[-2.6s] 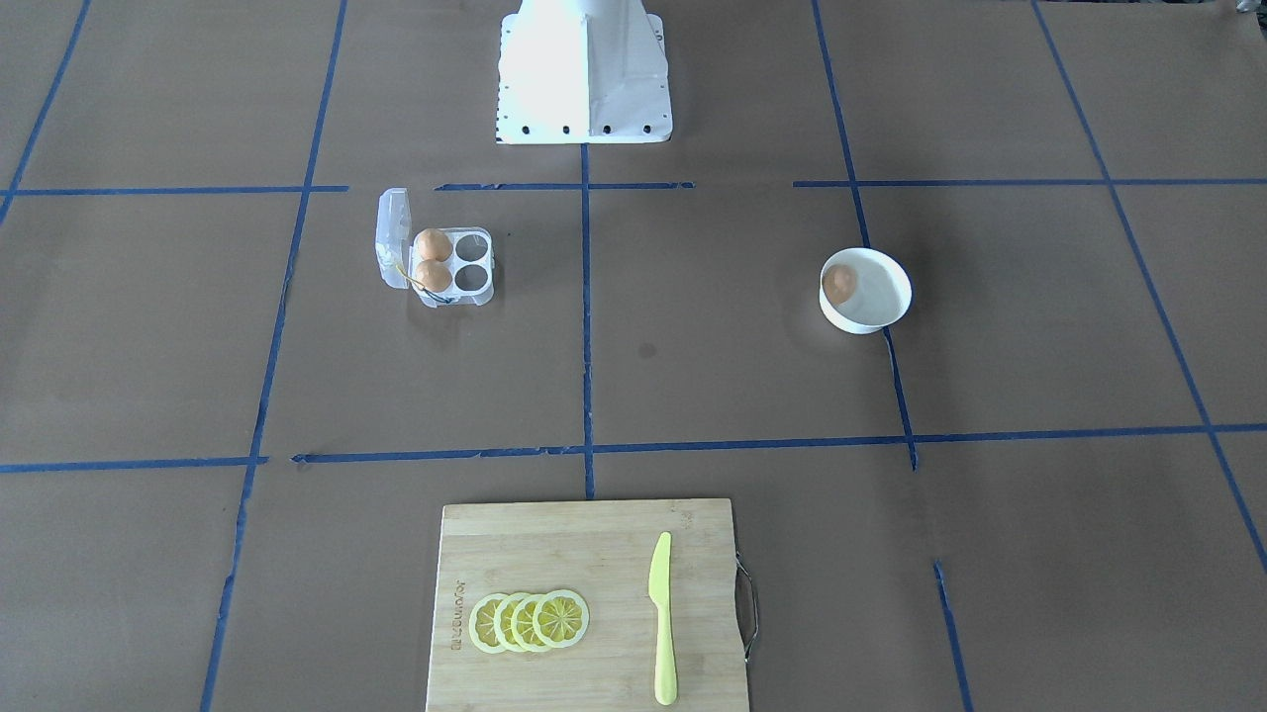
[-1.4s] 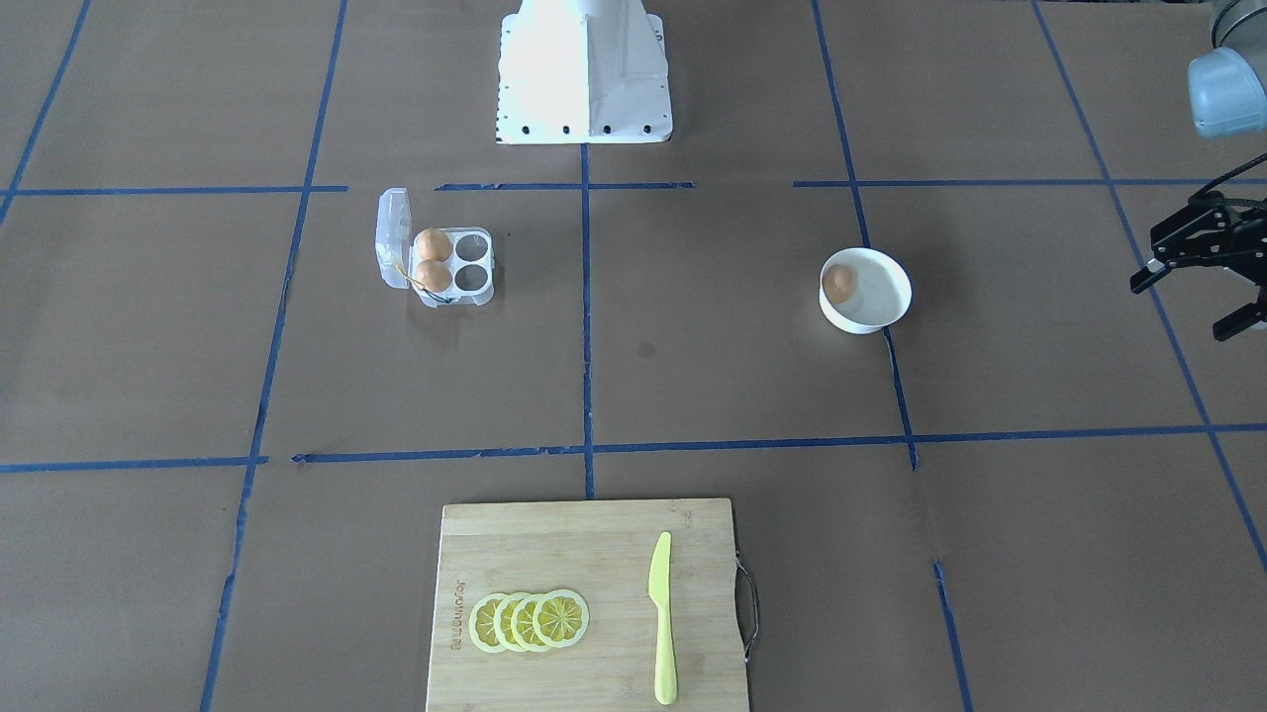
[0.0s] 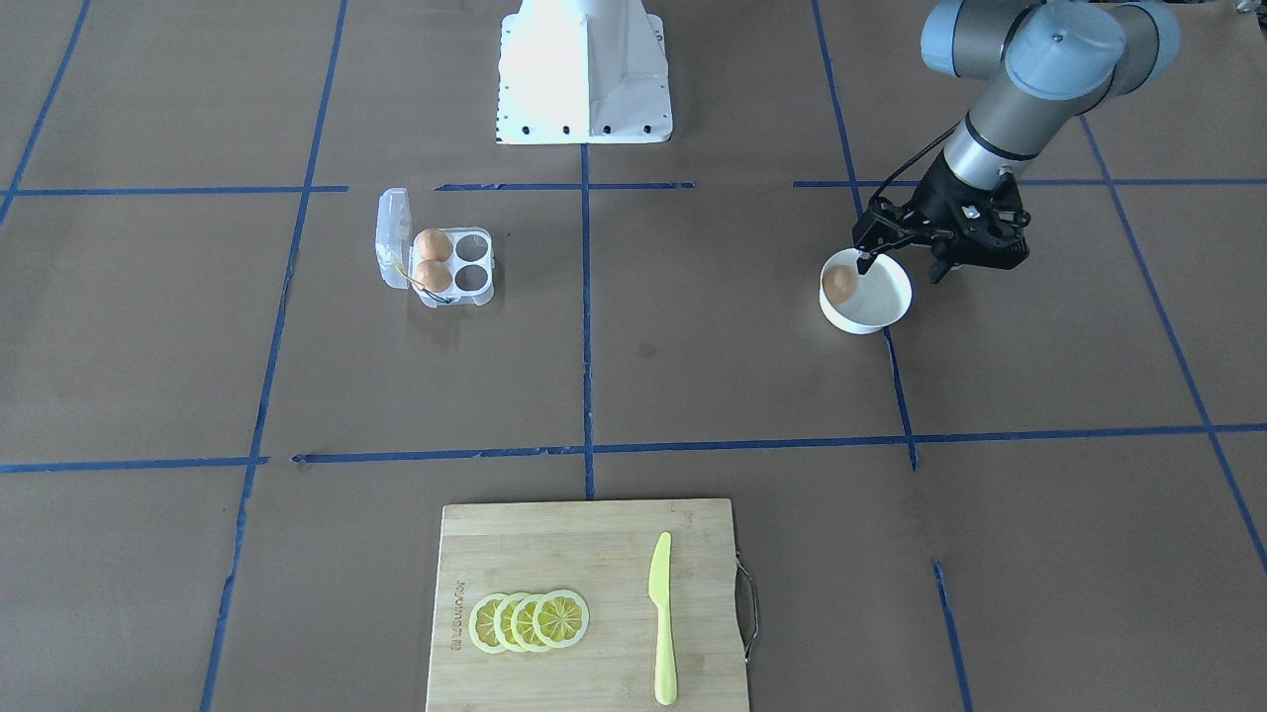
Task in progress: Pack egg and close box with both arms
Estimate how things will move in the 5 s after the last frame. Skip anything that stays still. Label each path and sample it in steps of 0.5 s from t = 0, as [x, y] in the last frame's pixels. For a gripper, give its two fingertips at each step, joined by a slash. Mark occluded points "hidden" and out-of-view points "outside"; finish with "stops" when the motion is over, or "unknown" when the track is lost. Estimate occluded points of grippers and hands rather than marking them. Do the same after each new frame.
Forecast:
robot's left gripper: [929, 279]/[862, 270] [903, 285]/[843, 277] [894, 291]/[839, 284] [888, 290]/[834, 282] [881, 293]/[828, 284] [881, 293]/[828, 284] [880, 291]/[827, 282] [878, 286]/[825, 278] [874, 285]/[825, 277] stops

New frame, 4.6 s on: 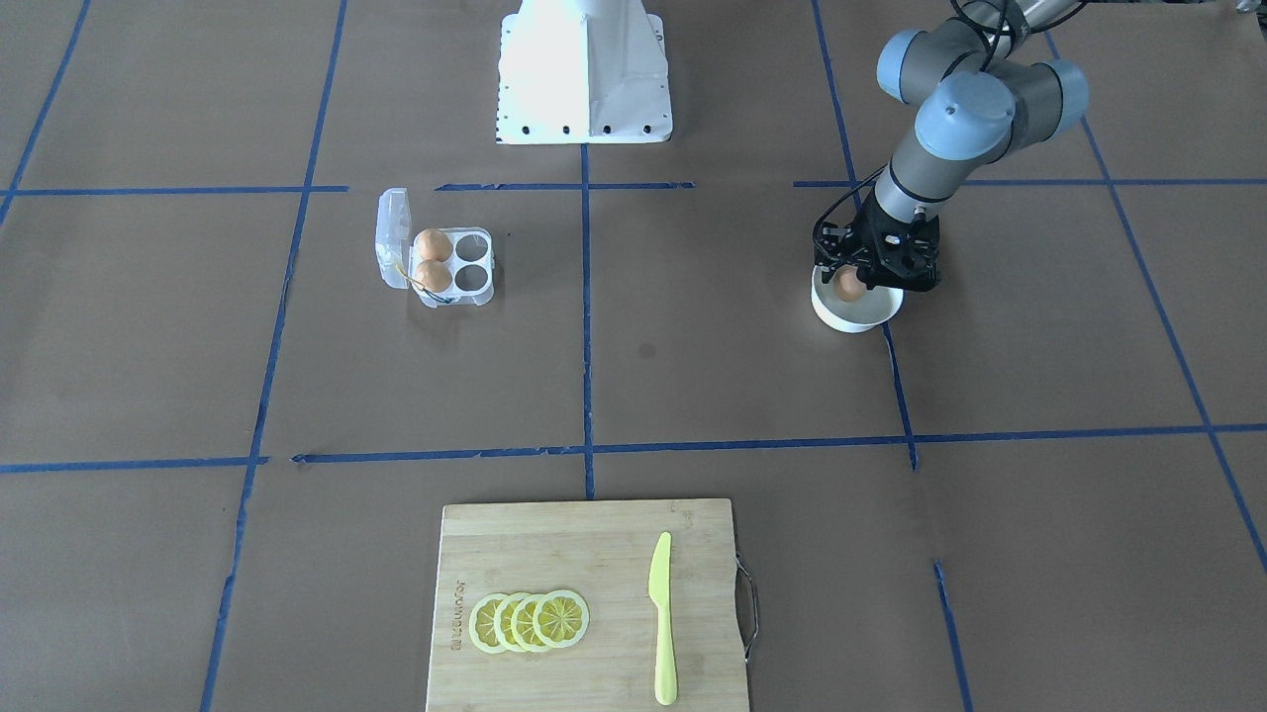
brown egg: [849, 285] [847, 285] [846, 284] [852, 271] [859, 259] [744, 253] [605, 250] [496, 248] [454, 247] [456, 246] [464, 244]
robot's left gripper: [866, 285]/[825, 279] [866, 287]/[826, 280] [860, 286]/[828, 281] [863, 283]/[832, 278] [882, 263]/[849, 257] [771, 266]/[737, 254] [593, 262]/[562, 238] [487, 258]/[461, 232] [464, 260]/[438, 235] [469, 263]/[438, 233] [486, 278]/[433, 227]

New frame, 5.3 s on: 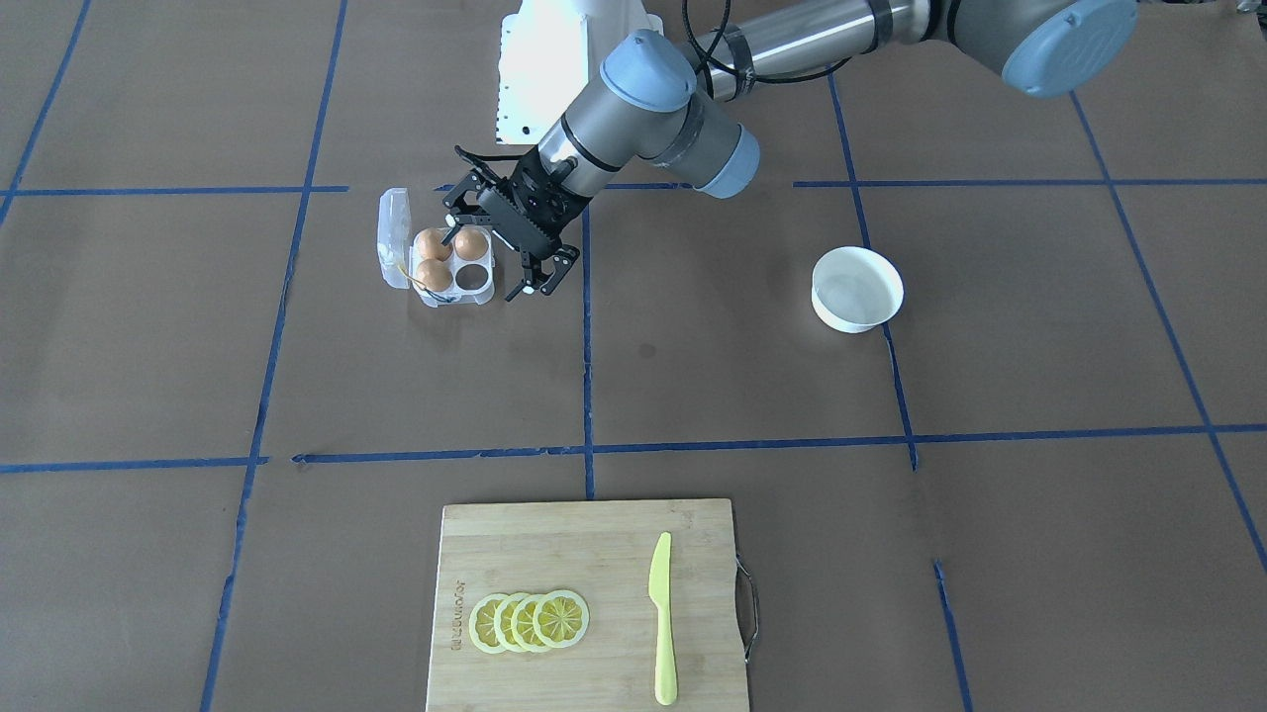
robot's left gripper: [508, 295]/[451, 244] [632, 315]/[568, 270] [766, 321]/[689, 288] [880, 351]/[791, 323] [988, 374]/[887, 346] [1021, 382]/[918, 351] [1035, 383]/[935, 353] [1140, 383]/[1039, 352] outside/[1209, 344] outside outside
robot's right gripper: outside outside [172, 296]/[115, 306] [267, 260]/[259, 262] [347, 235]/[347, 235] [452, 229]/[452, 229] [535, 223]/[535, 224] [542, 243]/[490, 262] [397, 304]/[315, 323] [82, 315]/outside outside

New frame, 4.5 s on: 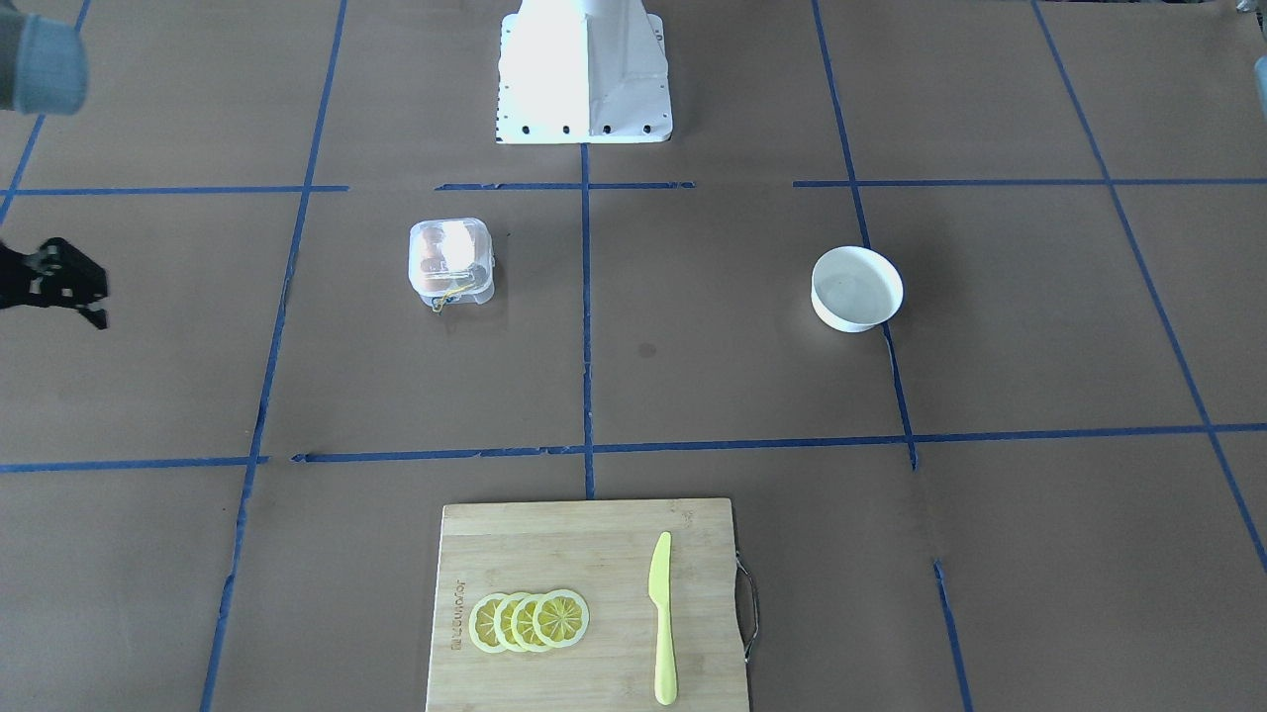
robot's right gripper: [94, 317]/outside outside outside outside outside outside outside outside outside stops

